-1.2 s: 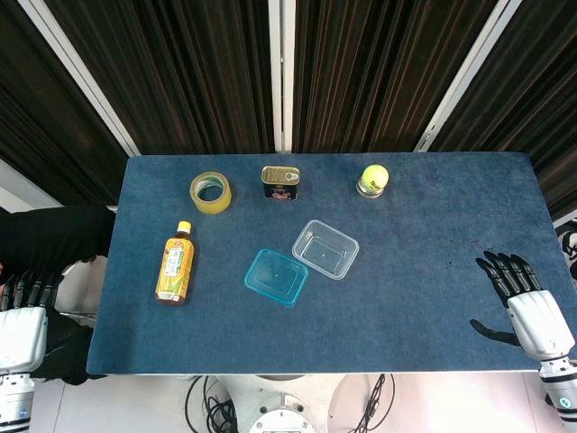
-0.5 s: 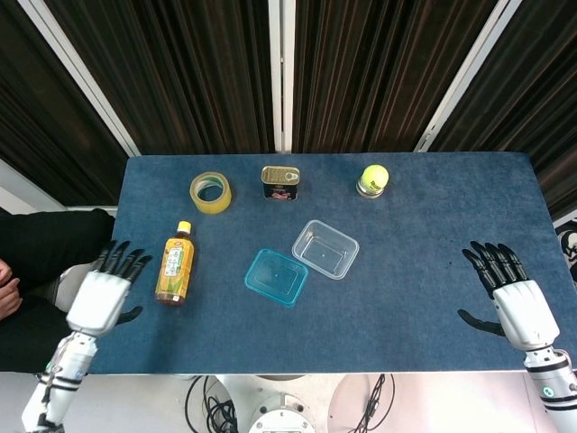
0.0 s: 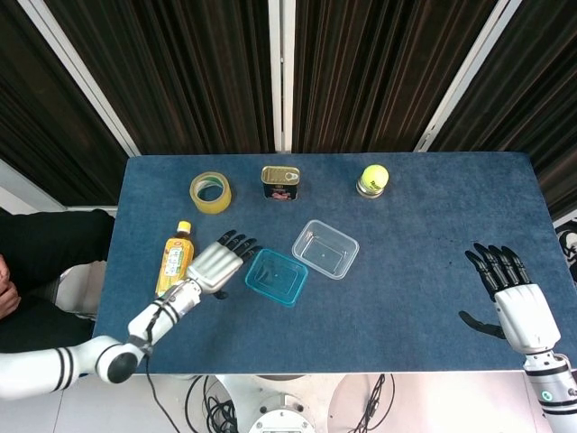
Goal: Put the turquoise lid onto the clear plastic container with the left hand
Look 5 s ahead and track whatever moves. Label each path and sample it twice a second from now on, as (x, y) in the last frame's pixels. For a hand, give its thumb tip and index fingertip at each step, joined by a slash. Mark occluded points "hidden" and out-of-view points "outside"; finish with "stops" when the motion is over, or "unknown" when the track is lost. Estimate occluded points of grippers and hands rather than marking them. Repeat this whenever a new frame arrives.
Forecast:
turquoise lid: (276, 277) (276, 277) (276, 277) (273, 277) (280, 269) (317, 256) (327, 255) (327, 253) stops
left robot hand: (225, 296)/(261, 247) (249, 298)/(284, 252) (259, 298)/(290, 254) (259, 296)/(288, 253) (263, 290)/(295, 245) (298, 275)/(334, 232) (314, 270)/(347, 233) (317, 268)/(347, 232) stops
right robot hand: (459, 313)/(465, 252) (463, 313)/(471, 252) (467, 313)/(476, 253) (469, 315)/(479, 254) (467, 316)/(477, 256) (468, 316)/(477, 256) (468, 314)/(477, 252) (470, 313)/(480, 252) (473, 313)/(483, 251) stops
human hand: (12, 283)/(20, 299) (4, 281)/(12, 293) (10, 288)/(19, 297) (17, 294)/(28, 302) (17, 292)/(26, 298) (15, 291)/(27, 300) (15, 291)/(30, 301) (16, 293)/(30, 302) stops

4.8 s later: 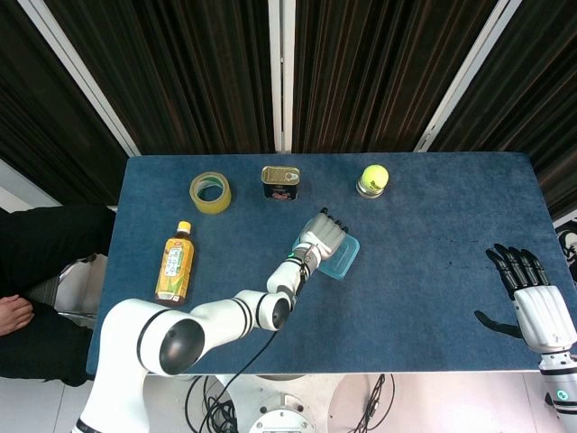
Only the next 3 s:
left robot hand: (319, 267)/(348, 229) (314, 267)/(346, 228) (303, 271)/(335, 230) (297, 275)/(328, 234) (294, 280)/(328, 238) (277, 290)/(310, 250) (280, 291)/(313, 251)
right robot hand: (475, 312)/(486, 251) (474, 312)/(486, 251) (471, 313)/(482, 252) (471, 315)/(483, 253) (469, 314)/(480, 253) stops

